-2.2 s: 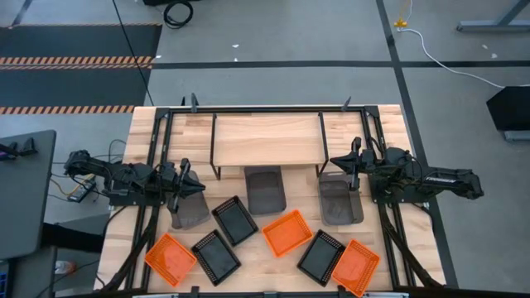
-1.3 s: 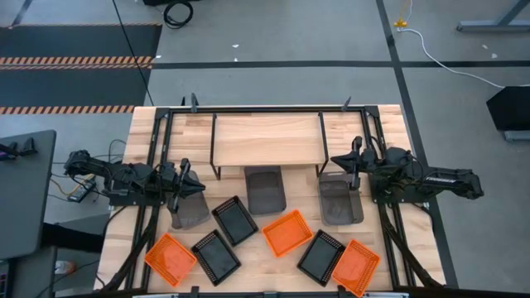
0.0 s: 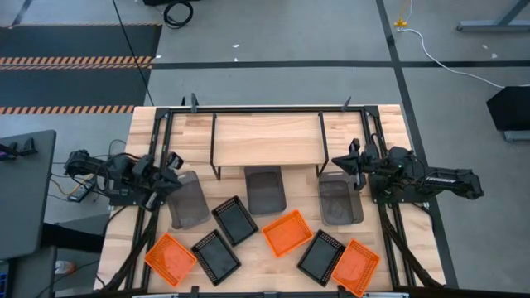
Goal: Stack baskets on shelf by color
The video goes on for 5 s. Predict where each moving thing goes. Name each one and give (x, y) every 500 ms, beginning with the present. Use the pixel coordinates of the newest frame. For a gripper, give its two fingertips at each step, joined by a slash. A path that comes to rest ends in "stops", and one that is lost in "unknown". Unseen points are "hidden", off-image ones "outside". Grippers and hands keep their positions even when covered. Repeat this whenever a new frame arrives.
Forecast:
translucent gray basket: (188, 200) (188, 200) (188, 200) (188, 200) (188, 200) (184, 193) (178, 182) (202, 154) (227, 125) (230, 129) (233, 133)
robot's left gripper: (183, 185)/(182, 187) (197, 191)/(195, 193) (247, 196)/(247, 199) (206, 198)/(208, 205) (204, 211)/(208, 221) (201, 209)/(204, 215) (198, 199)/(198, 200) (207, 167)/(207, 167) (236, 156)/(236, 156) (242, 155)/(242, 156) (242, 154)/(242, 159)

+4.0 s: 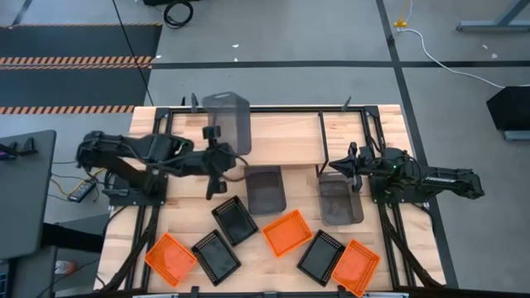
translucent gray basket: (227, 125) (230, 129) (233, 133) stops
robot's left gripper: (236, 156)/(236, 156) (242, 155)/(242, 156) (242, 154)/(242, 159) (240, 156)/(241, 161) (237, 155)/(238, 161) (239, 159)/(240, 161) (252, 162)/(252, 163) (253, 188)/(253, 189) (260, 191)/(260, 193) (252, 189)/(252, 190) (252, 189)/(252, 190)
robot's right gripper: (329, 164)/(329, 163) (328, 164)/(328, 164) (328, 164)/(328, 164) (328, 164)/(328, 164) (328, 164)/(328, 164) (328, 164)/(328, 164) (333, 170)/(332, 169) (330, 174)/(329, 172) (302, 196)/(300, 192) (301, 237)/(299, 233) (298, 248)/(294, 239)

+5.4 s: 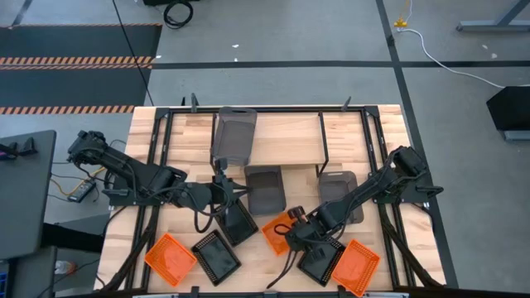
orange plastic basket: (286, 232) (288, 230) (288, 202) (289, 168) (290, 140) (292, 137) (291, 135) (292, 134) (292, 133) (291, 133) (281, 136)
robot's right gripper: (298, 245)/(295, 237) (300, 242)/(299, 240) (298, 221)/(297, 220) (296, 178)/(296, 177) (301, 153)/(300, 151) (302, 149)/(299, 141) (276, 150)/(280, 138) (270, 143)/(276, 133) (269, 147)/(275, 138) (272, 148)/(277, 139) (279, 156)/(279, 155)

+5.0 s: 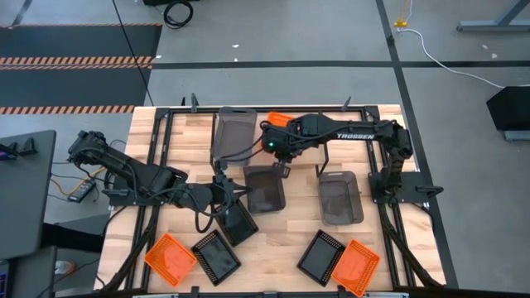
robot's right gripper: (279, 156)/(279, 155) (280, 163)/(280, 162) (283, 161)/(283, 160) (282, 156)/(282, 155) (282, 154)/(281, 153) (280, 154)/(279, 153) (280, 154)/(280, 153) (281, 158)/(281, 157) (281, 159)/(281, 157) (277, 161)/(276, 154) (273, 180)/(271, 169)

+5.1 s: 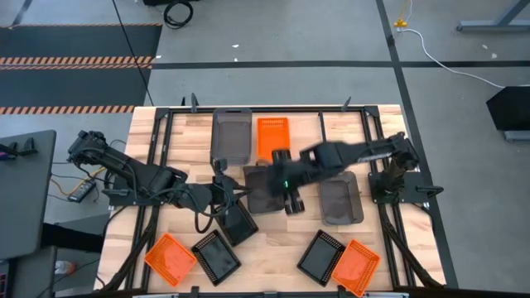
black plastic basket: (321, 257) (321, 257) (321, 257) (321, 257) (321, 257) (321, 257) (321, 257) (320, 256) (313, 239) (305, 214) (297, 191)
robot's left gripper: (252, 189)/(252, 191) (252, 188)/(252, 190) (252, 188)/(252, 191) (252, 188)/(252, 191) (252, 188)/(252, 191) (252, 189)/(252, 191) (252, 188)/(252, 190) (257, 185)/(257, 187) (257, 183)/(257, 185) (263, 198)/(263, 200) (250, 237)/(249, 239)
robot's right gripper: (274, 196)/(271, 184) (275, 235)/(270, 226) (266, 243)/(262, 234) (262, 245)/(258, 236) (270, 242)/(266, 233) (299, 231)/(296, 223) (318, 242)/(315, 233) (313, 243)/(310, 234) (310, 236)/(309, 234) (294, 224)/(293, 224) (303, 175)/(302, 174)

